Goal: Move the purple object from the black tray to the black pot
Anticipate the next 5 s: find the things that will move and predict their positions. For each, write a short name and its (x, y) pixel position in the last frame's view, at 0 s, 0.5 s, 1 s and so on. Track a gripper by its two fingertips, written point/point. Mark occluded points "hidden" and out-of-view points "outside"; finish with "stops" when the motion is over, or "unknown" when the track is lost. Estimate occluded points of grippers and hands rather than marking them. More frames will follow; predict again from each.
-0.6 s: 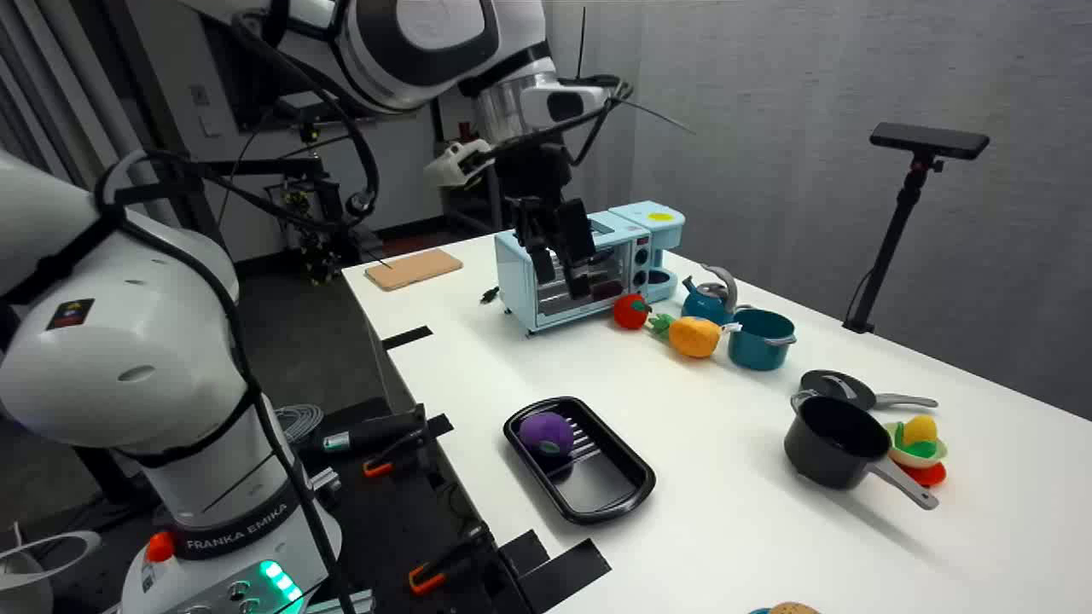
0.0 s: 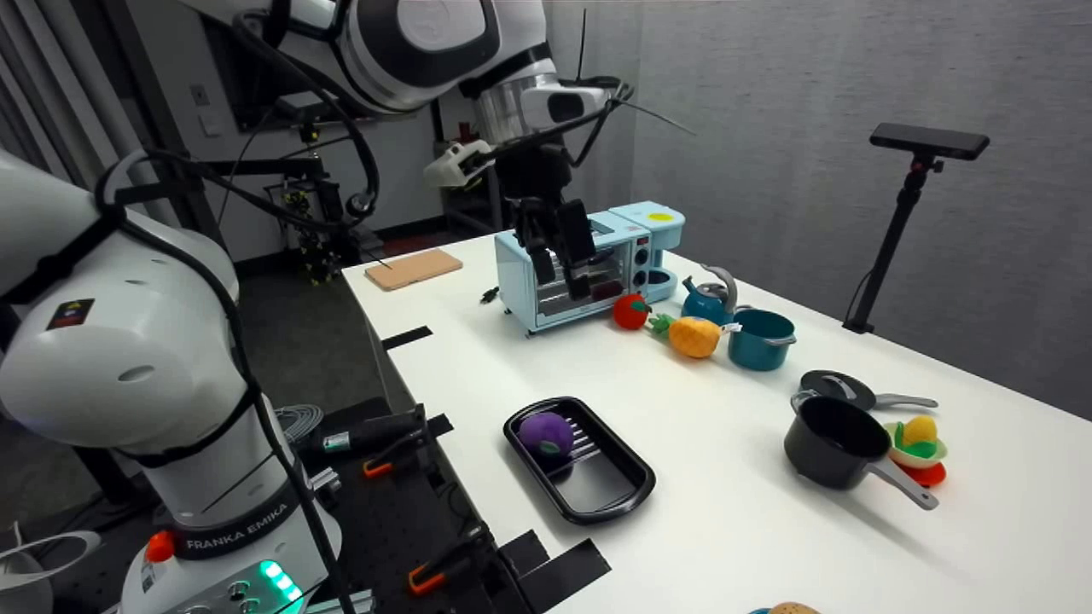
gripper: (583, 295)/(550, 281) (583, 295)/(550, 281) (583, 295)/(550, 281) (583, 296)/(550, 282) (587, 323)/(555, 305) (570, 378)/(541, 354) (560, 405)/(531, 381) (566, 412)/(537, 392) (570, 417)/(542, 399) (568, 427)/(542, 409) (563, 439)/(544, 425)

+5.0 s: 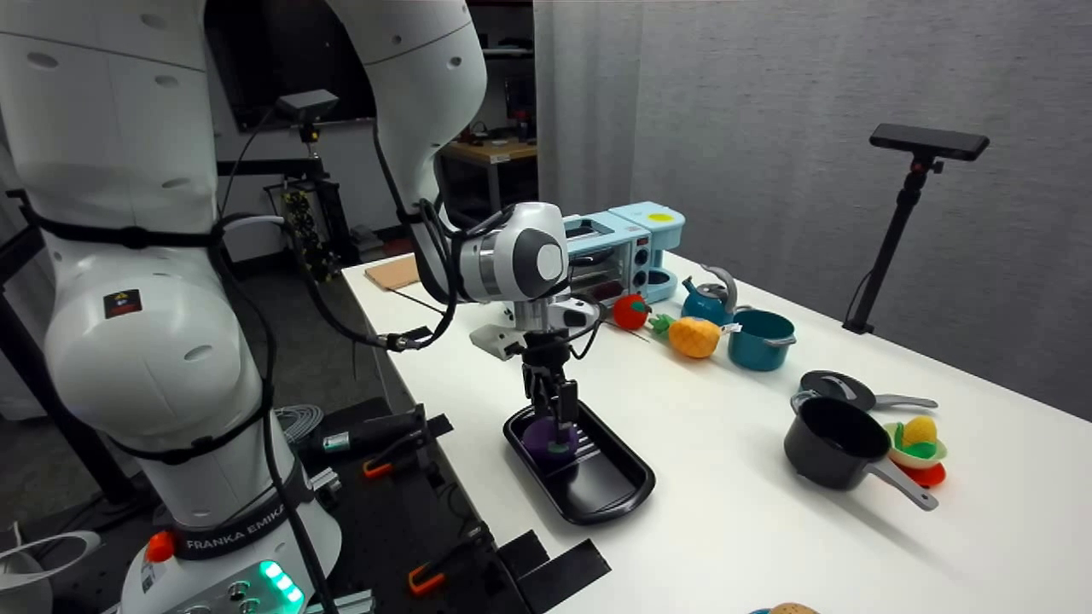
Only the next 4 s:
purple plush fruit: (549, 438) (616, 404) (683, 370) (749, 338) (806, 340) (862, 342) (849, 337) (846, 342) (846, 411)
gripper: (563, 439)/(544, 425) (585, 425)/(578, 419) (664, 369)/(659, 364) (753, 337)/(747, 331) (818, 343)/(810, 338) (876, 345)/(867, 341) (855, 336)/(847, 332) (853, 343)/(844, 337) (869, 350)/(835, 329)

